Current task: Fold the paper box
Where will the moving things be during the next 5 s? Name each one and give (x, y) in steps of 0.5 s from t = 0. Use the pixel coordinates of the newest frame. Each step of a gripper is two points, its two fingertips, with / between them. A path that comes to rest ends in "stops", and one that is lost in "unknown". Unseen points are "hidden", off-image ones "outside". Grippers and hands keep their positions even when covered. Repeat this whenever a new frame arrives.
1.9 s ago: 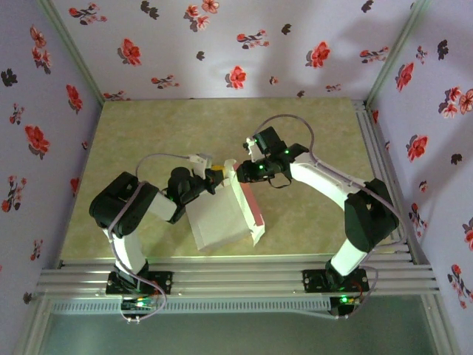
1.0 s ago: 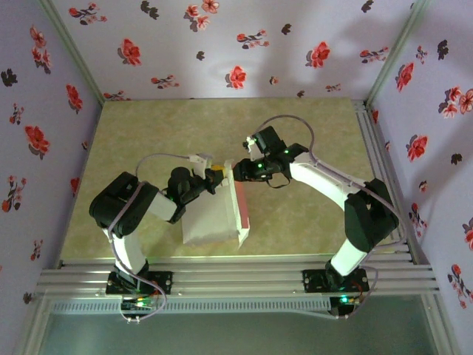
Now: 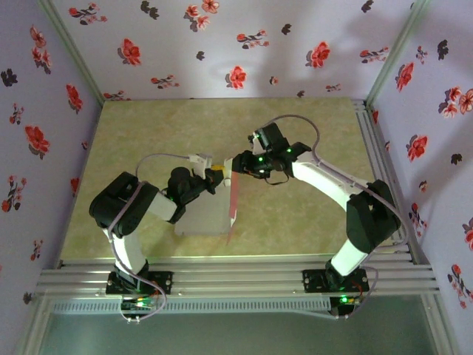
pink and white paper box: (208, 202) (222, 206) (228, 208) (226, 207) (223, 206) (222, 206) (220, 206) (220, 207) (225, 208) stops
robot's right gripper: (233, 169)/(242, 172) (239, 167)/(248, 172) (239, 167)/(248, 172) (240, 170)/(247, 174) (240, 170)/(247, 174) (242, 172)/(248, 175) (241, 176)/(247, 178) (240, 179)/(248, 181) (239, 178)/(247, 180) (238, 174)/(248, 179) (241, 169)/(249, 174)

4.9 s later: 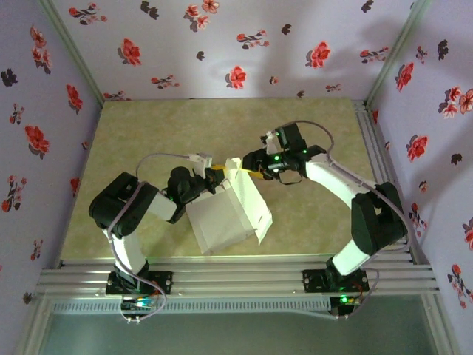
pink and white paper box: (228, 209) (221, 207) (213, 204) (207, 202) (204, 199) (202, 197) (205, 198) (208, 199) (216, 199) (231, 202) (232, 206)
robot's left gripper: (226, 168)/(226, 168) (226, 168)/(226, 168) (226, 168)/(226, 168) (226, 168)/(226, 168) (225, 167)/(225, 167) (225, 167)/(225, 167) (224, 167)/(224, 167) (226, 165)/(226, 165) (223, 157)/(223, 157) (224, 151)/(226, 152) (228, 154)/(230, 156)
robot's right gripper: (241, 168)/(249, 173) (241, 172)/(247, 176) (237, 177)/(242, 181) (235, 180)/(240, 183) (233, 179)/(238, 182) (232, 177)/(238, 180) (232, 177)/(238, 179) (236, 176)/(241, 177) (243, 173)/(248, 173) (256, 175)/(261, 174) (248, 176)/(260, 174)

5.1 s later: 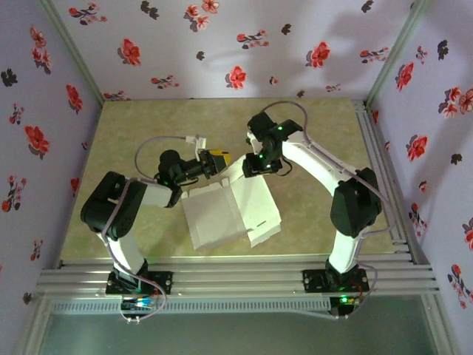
robot's left gripper: (228, 153)/(231, 156) (227, 153)/(230, 155) (229, 157)/(231, 159) (243, 181)/(246, 182) (250, 193)/(254, 193) (247, 194)/(251, 194) stops
robot's right gripper: (249, 175)/(261, 173) (268, 178)/(280, 178) (268, 179)/(276, 181) (268, 182)/(275, 184) (268, 181)/(274, 184) (267, 181)/(272, 184) (267, 181)/(268, 182) (269, 182)/(271, 183) (270, 188)/(273, 190) (271, 187)/(273, 188) (268, 181)/(271, 182)

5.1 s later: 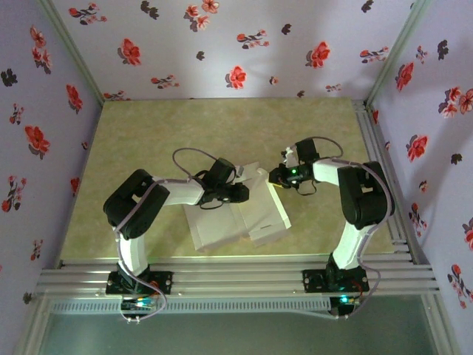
pink and white paper box: (236, 209) (236, 209) (236, 209) (239, 208) (248, 207) (256, 206) (254, 202) stops
robot's left gripper: (245, 196)/(249, 196) (246, 196)/(249, 196) (246, 196)/(249, 196) (247, 193)/(250, 193) (224, 163)/(229, 162) (212, 157)/(217, 156) (217, 162)/(222, 163) (218, 163)/(223, 164) (225, 164)/(229, 166) (231, 171)/(236, 174) (233, 171)/(238, 174)
robot's right gripper: (268, 181)/(270, 182) (269, 185)/(273, 187) (269, 188)/(272, 188) (271, 190)/(272, 190) (276, 178)/(277, 178) (271, 166)/(271, 165) (259, 165)/(259, 165) (255, 163)/(255, 163) (257, 163)/(258, 163) stops

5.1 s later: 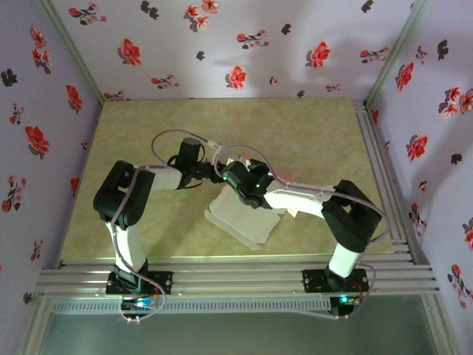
robot's left gripper: (234, 171)/(238, 173) (239, 170)/(243, 173) (241, 167)/(244, 169) (243, 166)/(244, 166) (243, 165)/(247, 167) (245, 165)/(246, 166) (245, 165)/(247, 166) (246, 165)/(247, 166) (248, 167)/(249, 168) (248, 168)/(250, 170) (247, 170)/(251, 173)

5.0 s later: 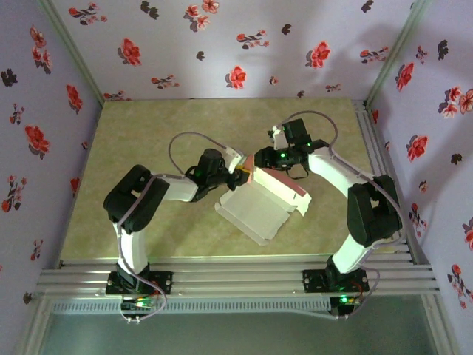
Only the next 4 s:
pink and white paper box: (261, 200) (257, 200) (252, 198) (252, 198) (248, 197) (246, 197) stops

